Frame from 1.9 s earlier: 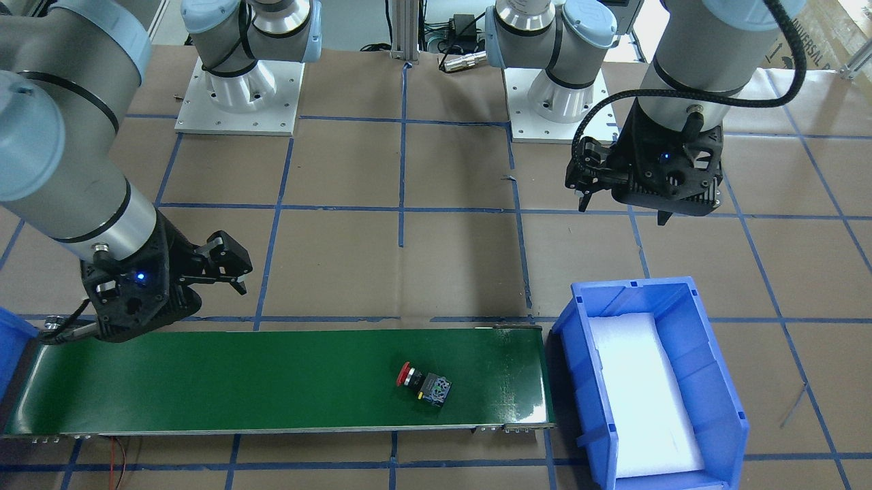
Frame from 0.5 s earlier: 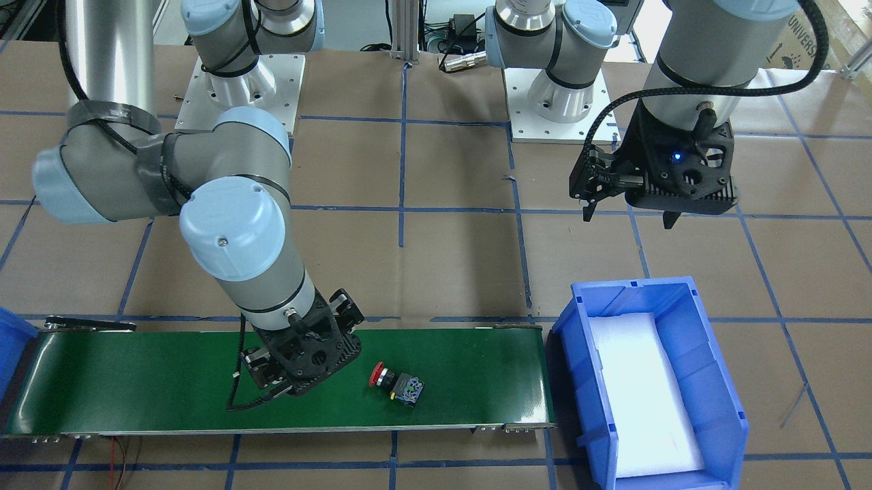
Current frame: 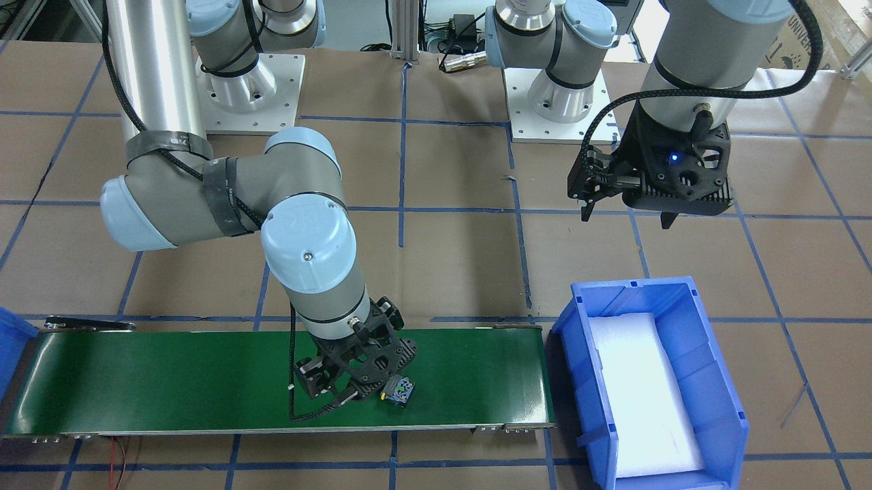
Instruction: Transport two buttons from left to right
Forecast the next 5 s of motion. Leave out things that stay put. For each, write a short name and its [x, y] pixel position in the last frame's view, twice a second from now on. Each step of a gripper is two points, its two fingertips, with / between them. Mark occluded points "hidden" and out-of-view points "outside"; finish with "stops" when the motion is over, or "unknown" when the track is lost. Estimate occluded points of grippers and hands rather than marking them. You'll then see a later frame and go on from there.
red-capped black push button: [387, 385] hidden hidden hidden [354, 387] hidden hidden hidden hidden hidden hidden
robot's right gripper: [383, 348]/[334, 386] [400, 352]/[355, 390] [400, 354]/[356, 393] [395, 365]/[351, 404] [393, 372]/[350, 411] [368, 382]/[335, 412] [350, 390]/[331, 409] [253, 406]/[226, 424] [87, 393]/[52, 408] outside outside

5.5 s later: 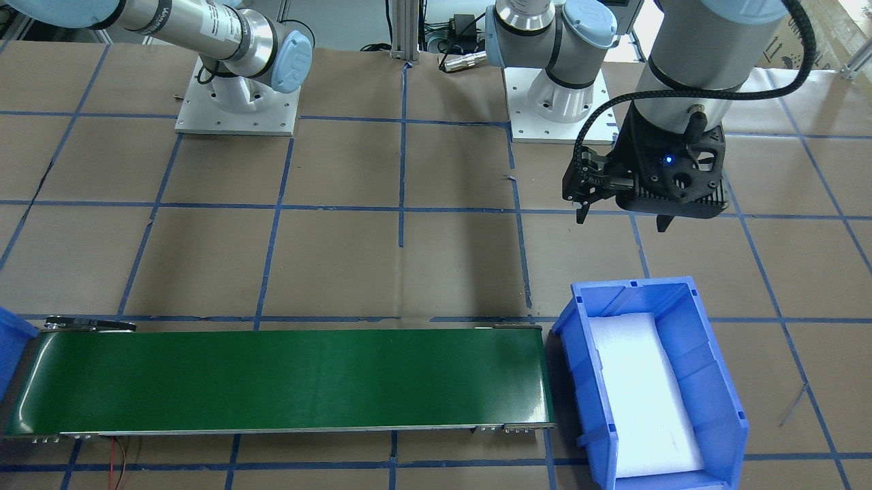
robot's right gripper: outside outside outside outside outside outside outside outside [0, 416]/outside [170, 352]/[100, 360] [217, 246]/[141, 252]

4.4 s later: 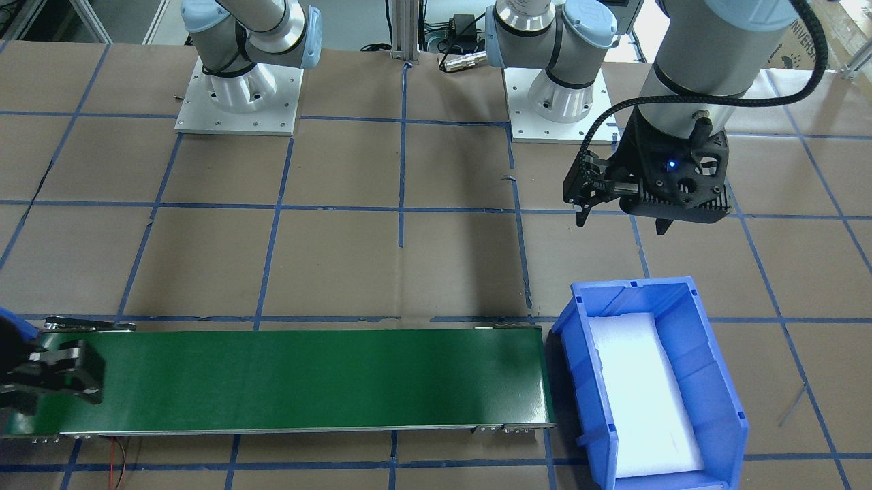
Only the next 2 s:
robot's right gripper: [141, 374]/[79, 382] [211, 271]/[134, 277] [227, 184]/[154, 188] [231, 148]/[159, 152] [226, 155]/[152, 158]

